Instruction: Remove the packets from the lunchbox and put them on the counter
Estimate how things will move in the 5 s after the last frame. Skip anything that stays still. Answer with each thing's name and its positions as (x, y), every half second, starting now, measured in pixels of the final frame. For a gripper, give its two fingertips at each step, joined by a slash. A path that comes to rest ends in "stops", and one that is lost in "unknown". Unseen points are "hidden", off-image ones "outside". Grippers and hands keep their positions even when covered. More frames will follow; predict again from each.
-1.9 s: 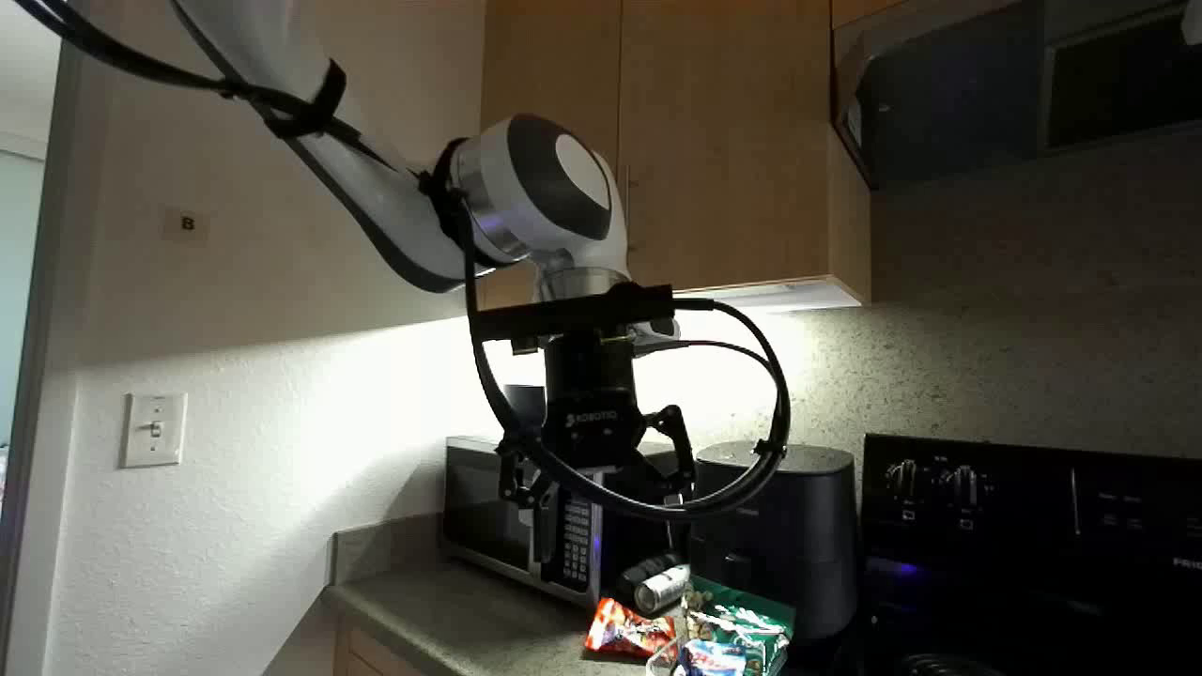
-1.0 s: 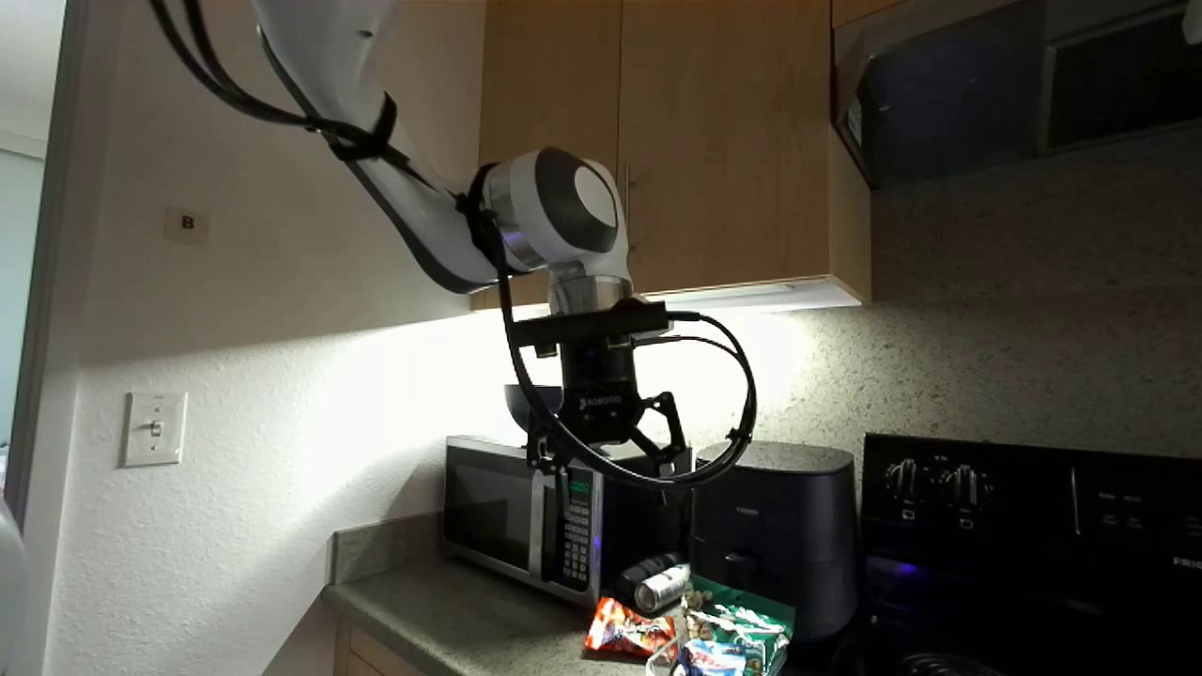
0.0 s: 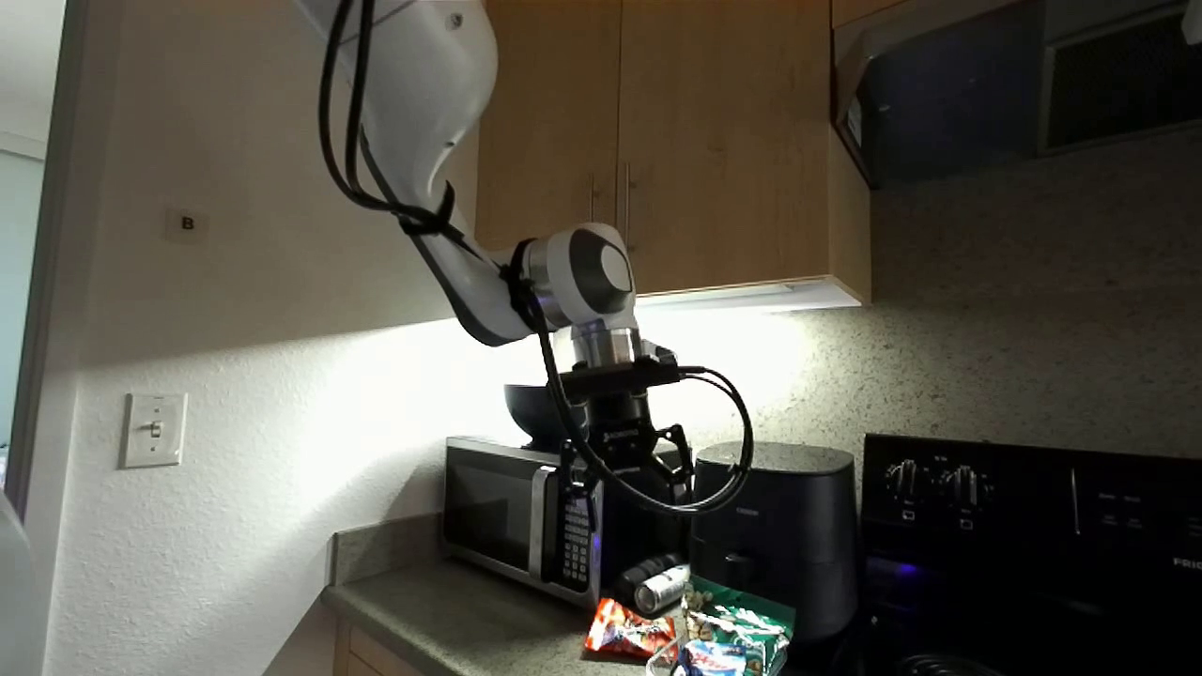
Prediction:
small blue snack packet: (714, 663) (714, 663) (714, 663) (714, 663) (709, 653) (701, 634) (692, 615) (634, 572) (594, 587) (599, 622) (602, 632)
gripper: (674, 519)/(600, 530) (684, 542)/(612, 553) (690, 555)/(619, 565) (719, 615)/(649, 623) (731, 662)/(681, 667) (721, 666)/(705, 668) (700, 602)/(696, 603) (638, 550)/(635, 550) (593, 567)/(591, 568) (606, 598)/(598, 600) (651, 589)/(614, 597)

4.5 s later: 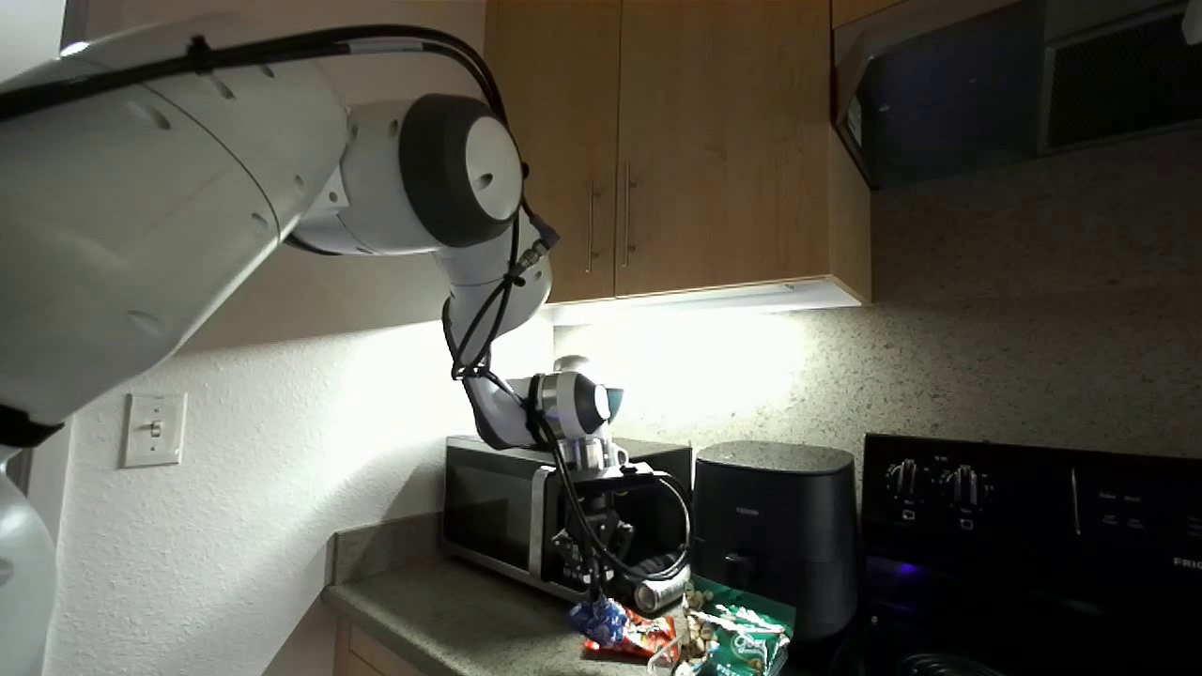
small blue snack packet: (599, 622) (601, 632) (604, 642) stops
large green snack packet: (734, 633) (734, 633) (734, 633) (734, 633) (734, 635) (754, 635) (760, 633) (761, 633) (760, 637) (758, 643) (755, 649)
clear plastic lunchbox: (716, 665) (716, 665) (716, 665) (716, 665) (717, 665) (738, 663) stops
gripper: (603, 598)/(597, 599) (647, 590)/(612, 598) (709, 563)/(646, 576) (727, 579)/(663, 593) (735, 628)/(670, 640) (736, 643)/(691, 651) (739, 618)/(681, 628) (769, 605)/(704, 615) (792, 634)/(726, 640) (773, 658)/(732, 661) (755, 661)/(747, 662)

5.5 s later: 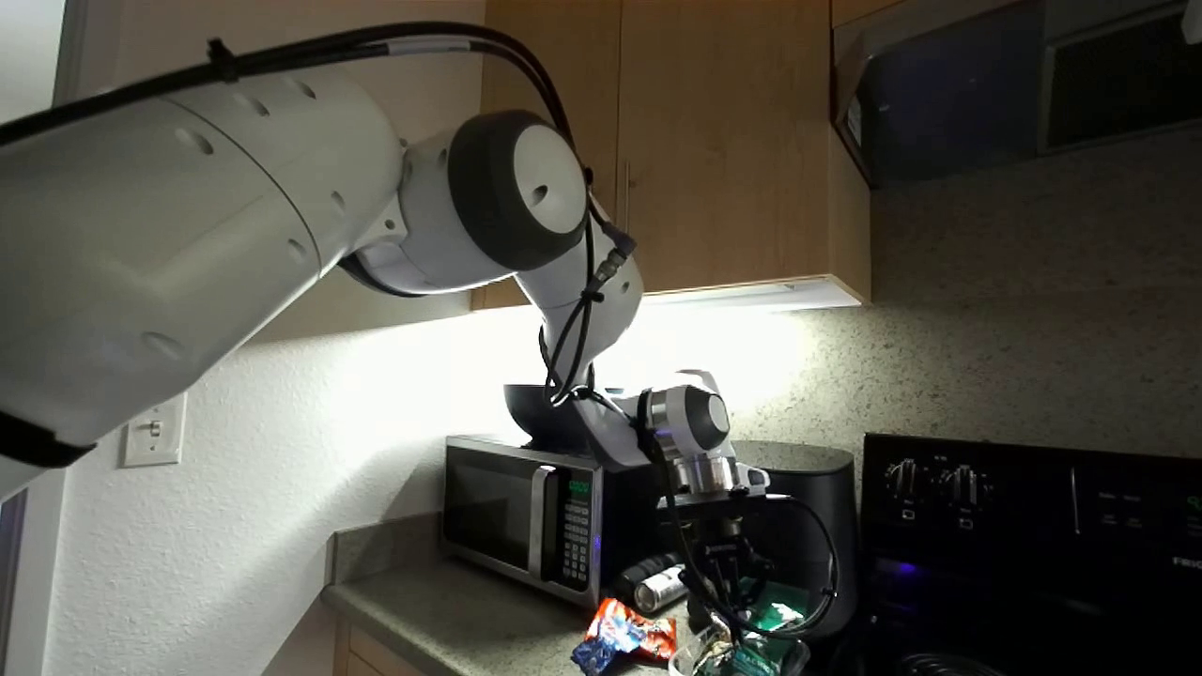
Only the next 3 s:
large green snack packet: (749, 638) (725, 573) (663, 530) (615, 563) (625, 616) (630, 622) (633, 625)
gripper: (741, 643)/(741, 643) (720, 561)/(719, 561) (660, 517)/(659, 517) (611, 555)/(611, 555) (626, 621)/(624, 621) (647, 600)/(618, 605) (660, 542)/(604, 551)

